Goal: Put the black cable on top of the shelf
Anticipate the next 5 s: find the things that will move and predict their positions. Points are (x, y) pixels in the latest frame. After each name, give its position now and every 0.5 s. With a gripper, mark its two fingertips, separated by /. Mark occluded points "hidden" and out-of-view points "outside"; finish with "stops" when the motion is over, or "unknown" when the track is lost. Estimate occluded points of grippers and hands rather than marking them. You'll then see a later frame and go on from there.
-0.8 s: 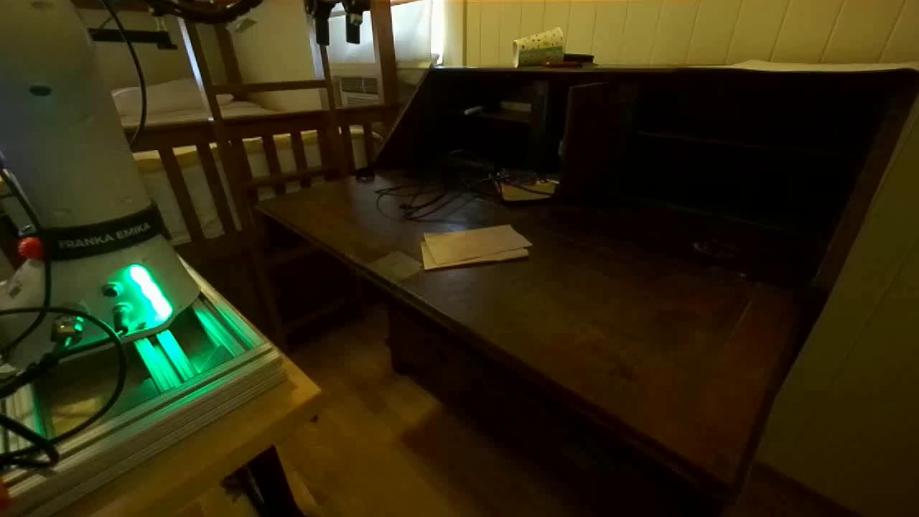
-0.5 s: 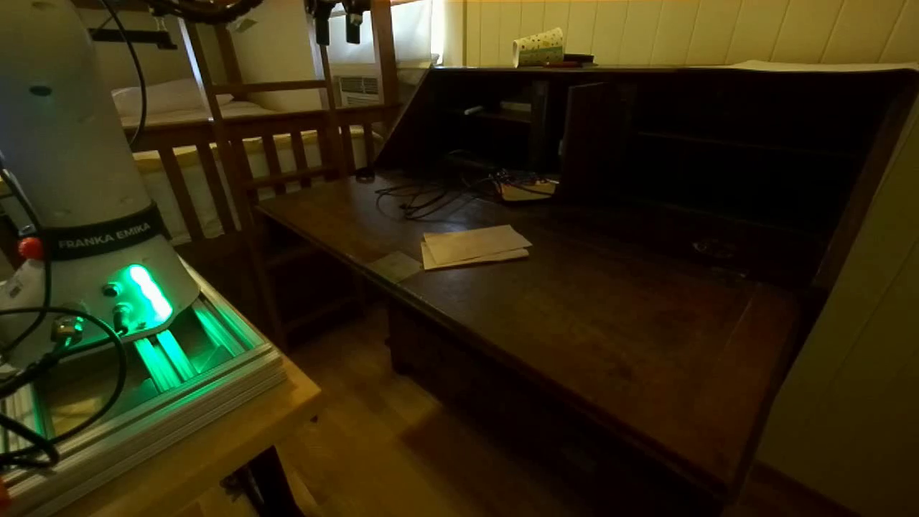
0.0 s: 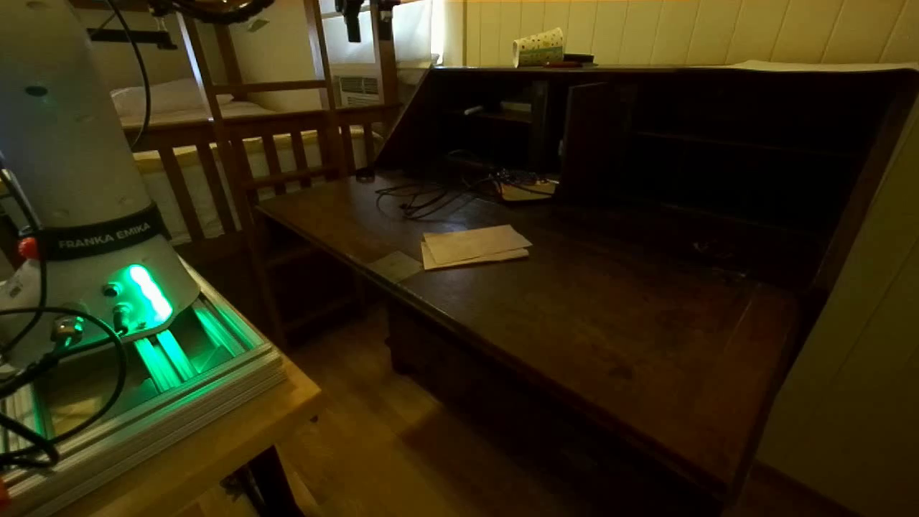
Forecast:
black cable: (442, 192) (442, 192) (442, 192) (442, 192) (442, 192) (442, 192) (442, 192) (442, 192) (443, 192) (459, 151) (476, 74)
paperback book: (526, 187) (526, 187) (526, 187) (526, 187) (526, 187) (526, 187) (526, 187) (526, 187) (526, 187) (523, 180) (521, 163)
gripper: (385, 39)/(357, 43) (456, 71)/(431, 70) (465, 87)/(444, 85) (472, 133)/(458, 127) (469, 170)/(456, 162) (466, 177)/(454, 167) (472, 193)/(460, 182) (477, 204)/(470, 198) (476, 202)/(475, 201) (480, 147)/(480, 147) (486, 45)/(485, 45)

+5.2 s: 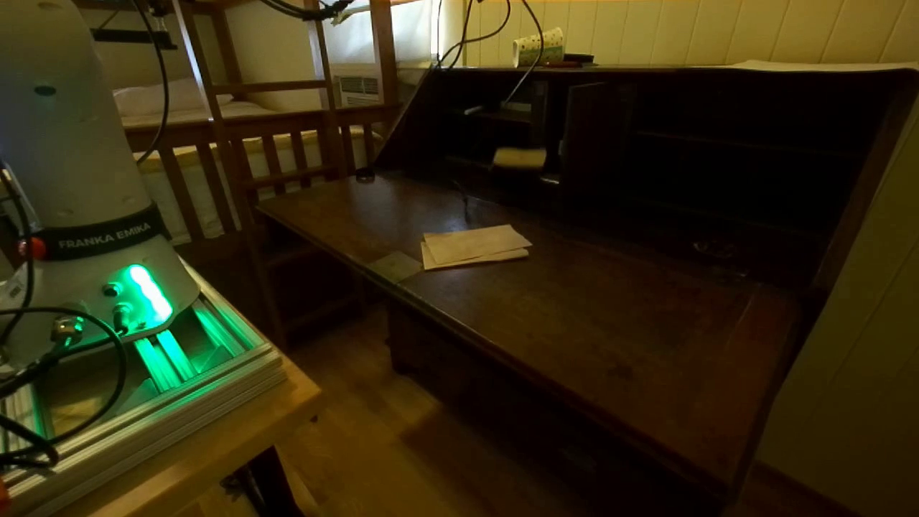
black cable: (482, 43) (471, 23) (467, 26) (467, 35) (468, 43) (468, 51) (469, 48) (470, 45) (471, 38) (483, 30) (491, 27)
paperback book: (520, 157) (514, 190) stops

